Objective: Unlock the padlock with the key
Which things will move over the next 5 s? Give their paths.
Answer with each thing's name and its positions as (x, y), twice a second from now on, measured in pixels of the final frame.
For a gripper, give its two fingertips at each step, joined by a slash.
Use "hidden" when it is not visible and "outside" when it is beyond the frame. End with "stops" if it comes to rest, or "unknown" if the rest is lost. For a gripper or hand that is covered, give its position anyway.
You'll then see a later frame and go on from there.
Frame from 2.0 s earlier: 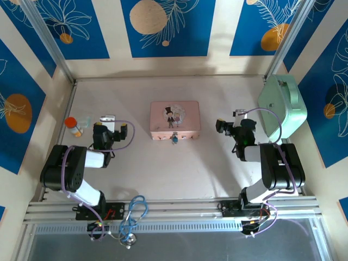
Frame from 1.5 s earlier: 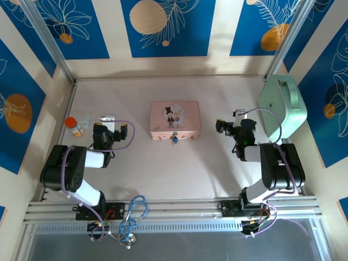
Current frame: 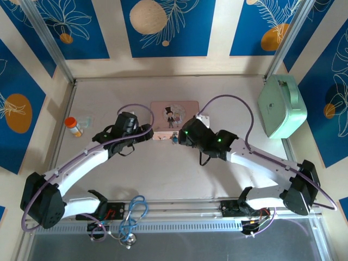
robot's left gripper: (136, 134)/(149, 130) (146, 138)/(154, 133) (143, 142)/(152, 136) (144, 142)/(151, 137) (144, 143)/(151, 138) (134, 143)/(144, 138) (141, 146)/(149, 141) (161, 151)/(166, 148) (167, 149)/(169, 147) (170, 145)/(170, 145) (171, 144)/(171, 144)
robot's right gripper: (185, 134)/(203, 135) (173, 142)/(184, 142) (171, 139)/(181, 139) (171, 139)/(179, 139) (175, 139)/(179, 139) (174, 142)/(177, 142) (174, 144)/(178, 144) (171, 141)/(174, 141) (171, 141)/(174, 142) (170, 141)/(173, 142) (170, 140)/(180, 144)

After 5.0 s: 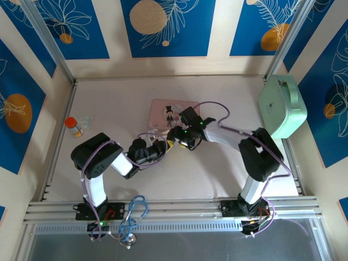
robot's right gripper: (170, 140)/(180, 144) (171, 137)/(177, 141) (171, 134)/(175, 137) (172, 133)/(174, 135) (168, 130)/(177, 134) (169, 137)/(178, 139) (169, 136)/(175, 137) stops

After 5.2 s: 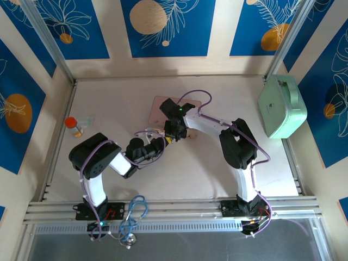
small blue padlock: (171, 136) (172, 137) (172, 137) (171, 138) (169, 140) (168, 141) (166, 142) stops
robot's left gripper: (169, 142)/(170, 140) (171, 141)/(171, 140) (172, 141)/(172, 141) (170, 140)/(170, 140) (169, 143)/(169, 143) (167, 146)/(167, 146) (150, 136)/(168, 142) (134, 139)/(147, 135) (138, 133)/(150, 128) (141, 126)/(153, 122) (142, 126)/(152, 122)
robot's right gripper: (171, 137)/(174, 137) (171, 137)/(174, 137) (171, 137)/(175, 138) (170, 137)/(173, 138) (169, 140)/(172, 141) (166, 143)/(169, 145) (162, 143)/(166, 145) (163, 144)/(166, 145) (163, 145)/(167, 146) (169, 152)/(181, 153) (180, 146)/(191, 147)

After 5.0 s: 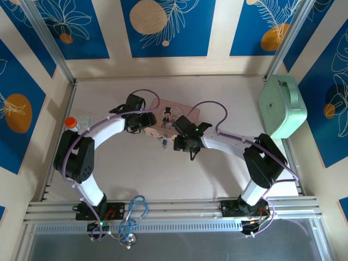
small silver key: (165, 147) (166, 146) (166, 144) hidden hidden hidden hidden (171, 145) hidden hidden hidden
robot's left gripper: (141, 126)/(152, 122) (143, 129)/(151, 125) (144, 131)/(151, 127) (143, 131)/(151, 127) (142, 132)/(149, 128) stops
robot's right gripper: (179, 146)/(191, 147) (188, 137)/(196, 139) (180, 142)/(187, 143) (167, 142)/(177, 142) (165, 139)/(174, 139) (171, 139)/(174, 139) (168, 141)/(176, 140) (173, 136)/(180, 136) (166, 143)/(175, 142) (175, 141)/(177, 141) (172, 142)/(178, 140)

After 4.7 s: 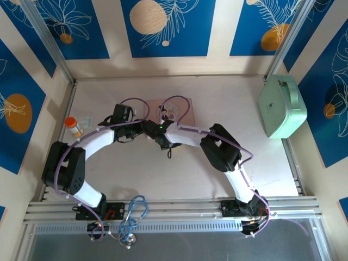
small silver key: hidden hidden (175, 142) hidden hidden hidden hidden hidden hidden (165, 139) (166, 138)
robot's right gripper: (174, 141)/(175, 141) (173, 145)/(181, 142) (181, 136)/(183, 136) (179, 138)/(180, 138) (173, 139)/(174, 139) (166, 137)/(166, 137) (163, 137)/(169, 136) (169, 137)/(178, 136) (170, 135)/(176, 135) (169, 134)/(176, 134) (174, 135)/(179, 136)

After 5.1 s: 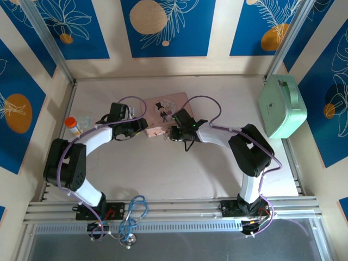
robot's right gripper: (174, 135)/(178, 136) (171, 135)/(173, 135) (167, 137)/(174, 136) (168, 137)/(177, 136) (164, 134)/(173, 133) (167, 134)/(171, 134) (168, 136)/(173, 137) (170, 141)/(182, 142) (171, 139)/(181, 138) (167, 136)/(176, 135) (166, 138)/(176, 137)

